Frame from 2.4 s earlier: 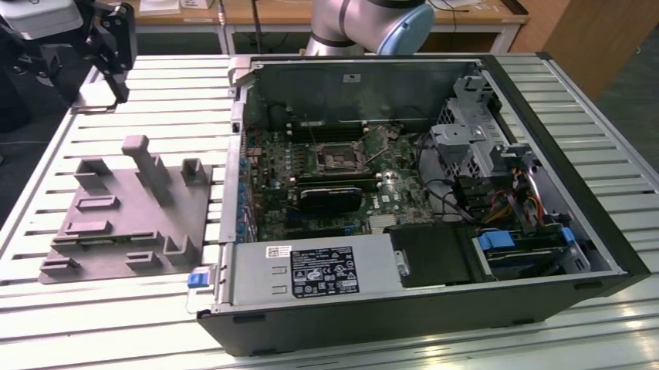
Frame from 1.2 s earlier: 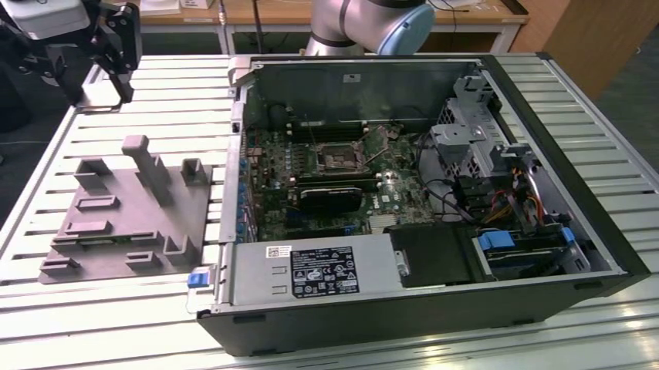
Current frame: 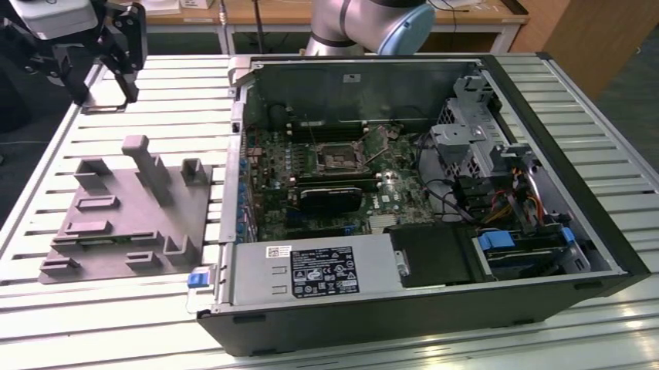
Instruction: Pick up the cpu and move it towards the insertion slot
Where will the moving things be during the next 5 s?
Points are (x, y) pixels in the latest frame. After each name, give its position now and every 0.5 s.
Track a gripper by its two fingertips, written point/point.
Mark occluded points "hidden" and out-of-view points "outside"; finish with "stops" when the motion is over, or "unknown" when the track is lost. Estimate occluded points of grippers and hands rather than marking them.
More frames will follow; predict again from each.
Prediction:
silver square CPU: (105, 97) (107, 96) (109, 96) (111, 96) (117, 96) (127, 95) (142, 95) (152, 95) (163, 94) (172, 94) (179, 94)
gripper: (131, 101)/(89, 102) (133, 101)/(91, 102) (135, 100)/(93, 102) (138, 100)/(96, 102) (143, 100)/(100, 102) (153, 100)/(111, 102) (166, 99)/(124, 101) (178, 99)/(137, 101) (188, 99)/(147, 100) (197, 98)/(156, 100) (204, 98)/(164, 100)

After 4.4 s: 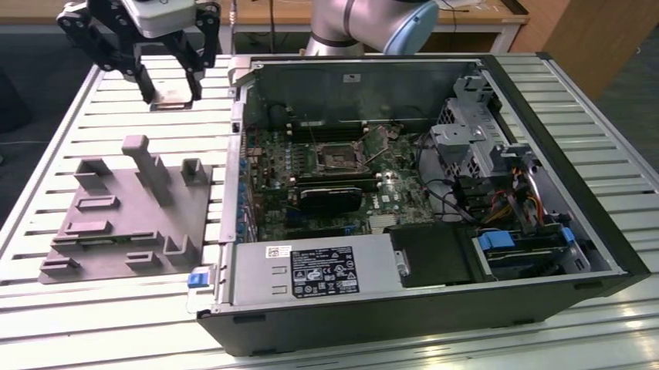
silver square CPU: (171, 94) (178, 94) (186, 94) (193, 93) (200, 93) (209, 92) (218, 92) (226, 92) (237, 92) (249, 88) (258, 83)
gripper: (195, 98)/(155, 100) (203, 98)/(162, 100) (210, 98)/(170, 99) (218, 98)/(178, 99) (225, 97)/(185, 99) (232, 97)/(192, 99) (240, 97)/(201, 98) (249, 96)/(210, 98) (260, 96)/(221, 97) (269, 95)/(231, 96) (278, 89)/(241, 91)

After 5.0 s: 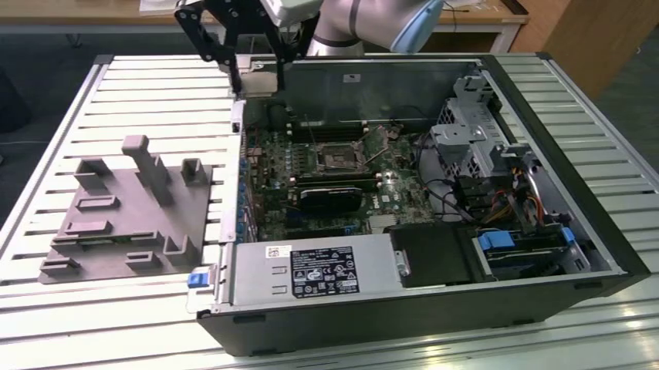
silver square CPU: (258, 83) (269, 78) (279, 74) (289, 70) (300, 67) (310, 64) (320, 60) (330, 58) (336, 57) (343, 57) (349, 57)
gripper: (278, 89)/(241, 91) (288, 84)/(251, 85) (298, 80)/(262, 81) (307, 75)/(272, 77) (316, 71)/(281, 72) (323, 66)/(289, 67) (333, 63)/(300, 64) (348, 62)/(315, 62) (361, 61)/(329, 62) stops

